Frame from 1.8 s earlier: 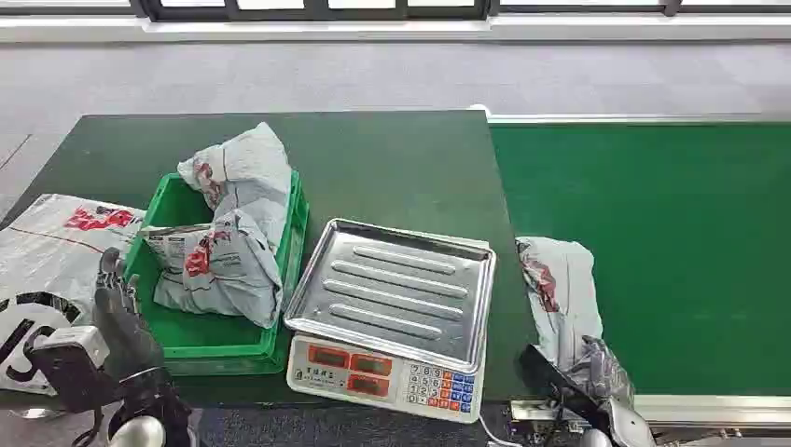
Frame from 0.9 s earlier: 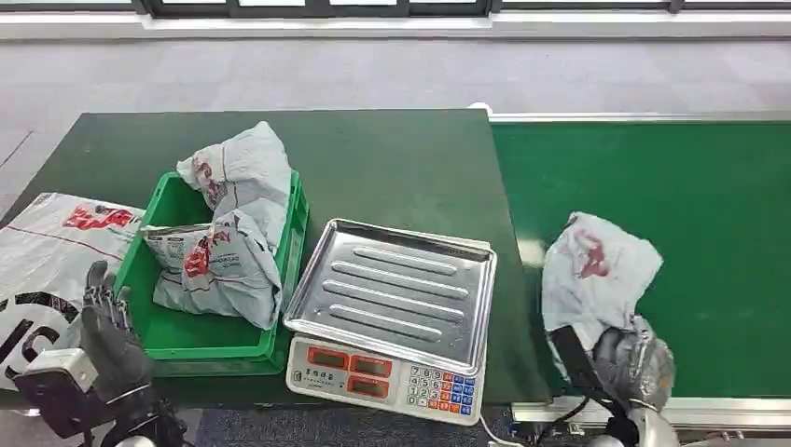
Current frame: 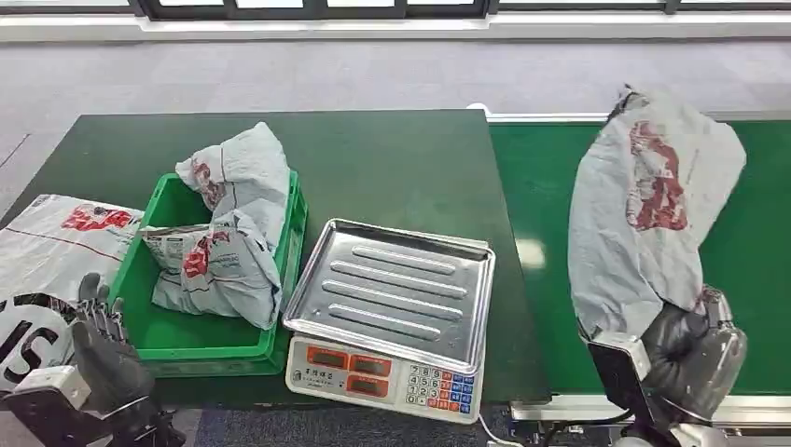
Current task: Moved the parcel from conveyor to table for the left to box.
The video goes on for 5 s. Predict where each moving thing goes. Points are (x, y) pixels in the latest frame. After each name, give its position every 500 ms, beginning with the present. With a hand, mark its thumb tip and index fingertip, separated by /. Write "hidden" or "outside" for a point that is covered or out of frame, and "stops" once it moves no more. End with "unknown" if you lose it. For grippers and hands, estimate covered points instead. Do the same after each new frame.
long grey parcel with red print: (650, 216) (454, 204) (430, 217) (411, 230) (404, 240) (376, 250) (348, 260) (334, 265) (337, 266) (340, 267) (343, 268)
grey parcel with red logo and QR codes: (216, 268) (216, 268) (216, 268) (216, 268) (216, 268) (216, 268) (216, 268) (216, 268) (217, 264) (222, 259) (231, 256)
left robot hand: (120, 300)/(93, 274) (131, 278)/(143, 240) (139, 281)/(152, 242) (146, 284)/(159, 244) (146, 282)/(160, 243) (153, 279)/(167, 240) (159, 276)/(174, 237) (161, 272)/(174, 233) (207, 262)/(229, 224) (278, 264)/(304, 212) (354, 284)/(377, 212)
right robot hand: (667, 307)/(704, 293) (506, 265)/(524, 241) (484, 273)/(500, 248) (467, 279)/(481, 255) (461, 282)/(474, 254) (435, 289)/(449, 241) (409, 296)/(423, 228) (400, 295)/(418, 220) (410, 294)/(455, 209) (424, 294)/(496, 199) (437, 296)/(522, 194)

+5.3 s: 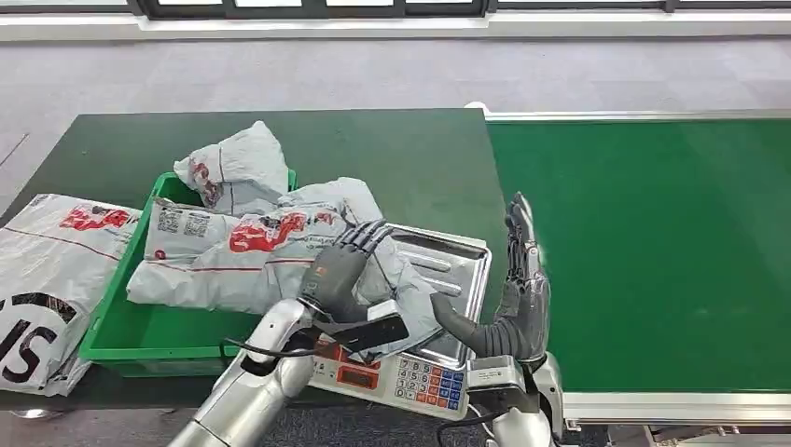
long grey parcel with red print: (345, 268) (346, 268) (347, 268) (349, 268) (349, 268) (349, 268) (350, 268) (348, 266) (346, 263) (336, 261) (322, 244)
grey parcel with red logo and QR codes: (235, 257) (234, 262) (232, 268) (231, 273) (231, 273) (232, 273) (235, 273) (234, 272) (232, 272) (228, 271) (214, 270)
left robot hand: (372, 299)/(392, 227) (369, 283)/(377, 203) (365, 267)/(361, 179) (362, 251)/(346, 156) (377, 237)/(368, 140) (394, 248)/(403, 155) (398, 281)/(435, 203) (394, 292)/(427, 223) (388, 296)/(412, 247) (378, 285)/(386, 264) (372, 283)/(384, 261)

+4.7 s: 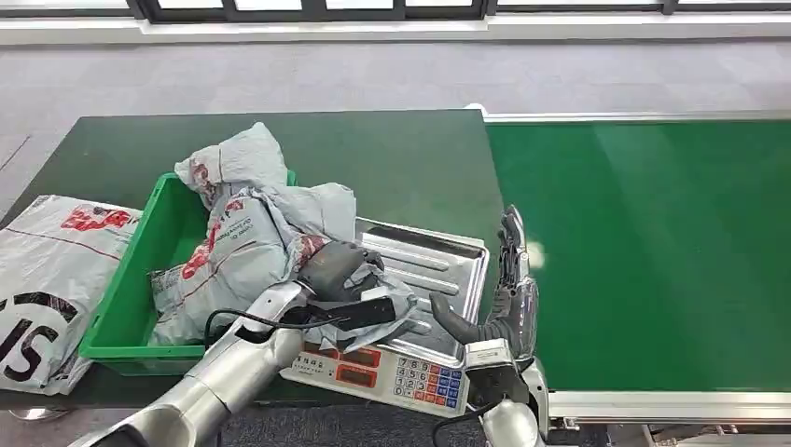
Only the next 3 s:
long grey parcel with red print: (331, 262) (315, 232) (302, 217) (269, 212) (216, 220) (190, 224) (188, 230)
grey parcel with red logo and QR codes: (226, 270) (205, 270) (205, 280) (205, 285) (207, 285) stops
left robot hand: (374, 283)/(381, 265) (370, 283)/(387, 258) (361, 260)/(378, 233) (332, 235)/(345, 208) (275, 209)/(282, 185) (241, 194)/(243, 166) (240, 193)/(236, 161)
right robot hand: (434, 295)/(512, 206) (426, 289)/(503, 201) (426, 292)/(501, 203) (425, 295)/(500, 205) (422, 298)/(495, 209) (418, 299)/(489, 211) (417, 296)/(487, 210)

